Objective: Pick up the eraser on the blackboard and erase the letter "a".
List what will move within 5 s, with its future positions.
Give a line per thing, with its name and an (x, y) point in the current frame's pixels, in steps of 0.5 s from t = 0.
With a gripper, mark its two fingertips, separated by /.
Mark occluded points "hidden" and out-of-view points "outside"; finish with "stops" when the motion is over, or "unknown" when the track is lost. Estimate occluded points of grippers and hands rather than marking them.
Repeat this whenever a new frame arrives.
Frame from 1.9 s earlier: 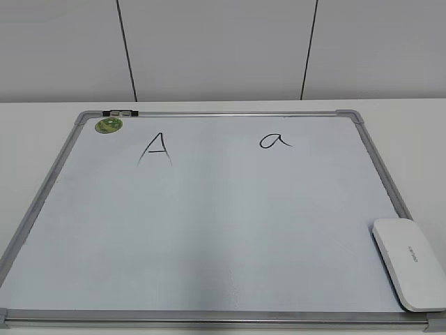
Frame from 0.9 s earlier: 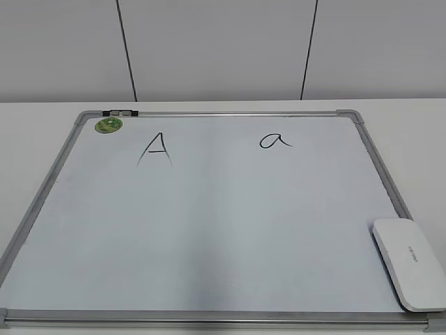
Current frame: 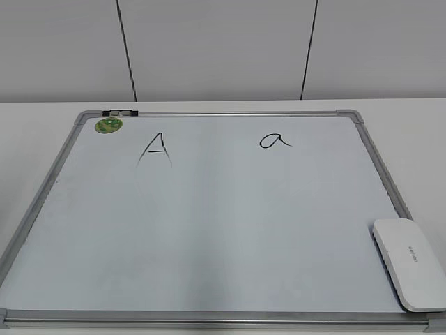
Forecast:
robot's left gripper: outside outside/(6, 134) (10, 150)/(48, 152) (37, 152)/(68, 155) (38, 165)/(65, 165) (43, 172)/(64, 170) (50, 175)/(63, 173) (55, 173)/(65, 171) (58, 180)/(68, 178) (61, 178)/(63, 178) (61, 179)/(63, 178)

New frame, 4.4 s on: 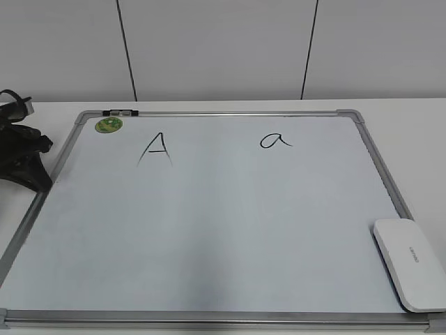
white eraser: (411, 265) (411, 265) (411, 265) (411, 265) (411, 265) (411, 265) (411, 265) (411, 265) (411, 265) (411, 263) (414, 232)
robot's right gripper: outside outside outside outside (421, 261)/outside (394, 262)/(437, 258) (398, 261)/(445, 257) (390, 265)/(439, 261) (384, 270)/(428, 268) (386, 269)/(425, 267) (387, 240)/(426, 239)

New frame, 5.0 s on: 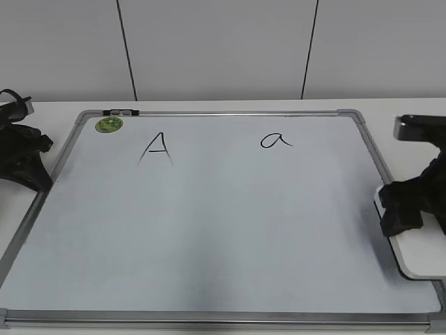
white eraser: (414, 232) (401, 162) (370, 155) (339, 148) (307, 142) (306, 146) (288, 151) (273, 155) (278, 154) (295, 149) (305, 146)
robot's right gripper: (387, 240)/(426, 239) (375, 158)/(412, 156) (341, 137)/(373, 135) (302, 128)/(329, 127) (290, 136)/(316, 134) (290, 143)/(315, 141) (266, 150)/(290, 145) (256, 154)/(280, 147) (259, 154)/(284, 146) (286, 147)/(311, 141) (291, 145)/(316, 141)

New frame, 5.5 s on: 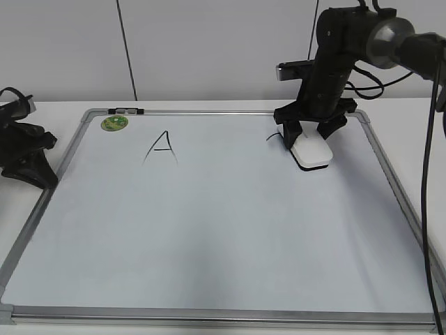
white eraser: (305, 146) (305, 146) (305, 146) (300, 147) (282, 152) (276, 153) (288, 145) (301, 140) (311, 132) (321, 106) (355, 95)
robot's right gripper: (290, 146)/(317, 141) (291, 146)/(317, 141) (290, 146)/(315, 141) (282, 147)/(307, 142) (254, 156)/(278, 147) (262, 155)/(285, 144) (272, 145)/(296, 134) (290, 141)/(314, 131) (296, 140)/(320, 131) (303, 107)/(329, 98) (329, 80)/(361, 71)

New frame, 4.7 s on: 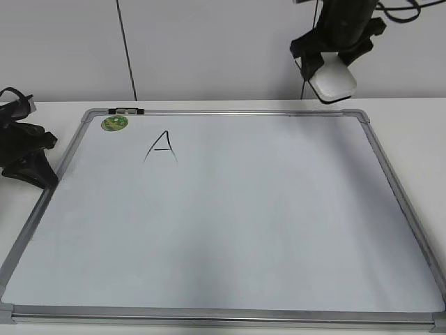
white eraser: (327, 77) (371, 105) (396, 171) (390, 167) (390, 169) (386, 171) (381, 173) stops
robot's left gripper: (66, 175)/(68, 175) (67, 175)/(68, 175) (67, 175)/(68, 174) (67, 175)/(68, 174) (67, 175)/(69, 174) (67, 175)/(69, 174) (67, 175)/(69, 174) (68, 174)/(70, 174) (63, 165)/(79, 161) (49, 115)/(68, 110) outside/(4, 31)
robot's right gripper: (307, 77)/(335, 68) (349, 105)/(382, 98) (374, 171)/(410, 169) (370, 162)/(404, 162) (368, 170)/(401, 171) (360, 174)/(391, 175) (356, 175)/(392, 176) (370, 141)/(407, 140) (372, 130)/(409, 128) (370, 96)/(407, 96) (426, 8)/outside

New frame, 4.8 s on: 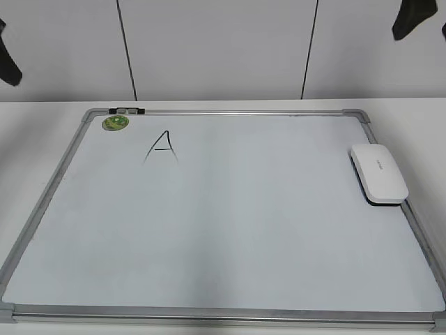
robot's left gripper: (17, 70)/(38, 65) outside outside outside outside outside outside outside outside outside outside
robot's right gripper: (396, 36)/(439, 38) outside outside outside outside outside outside outside outside outside outside

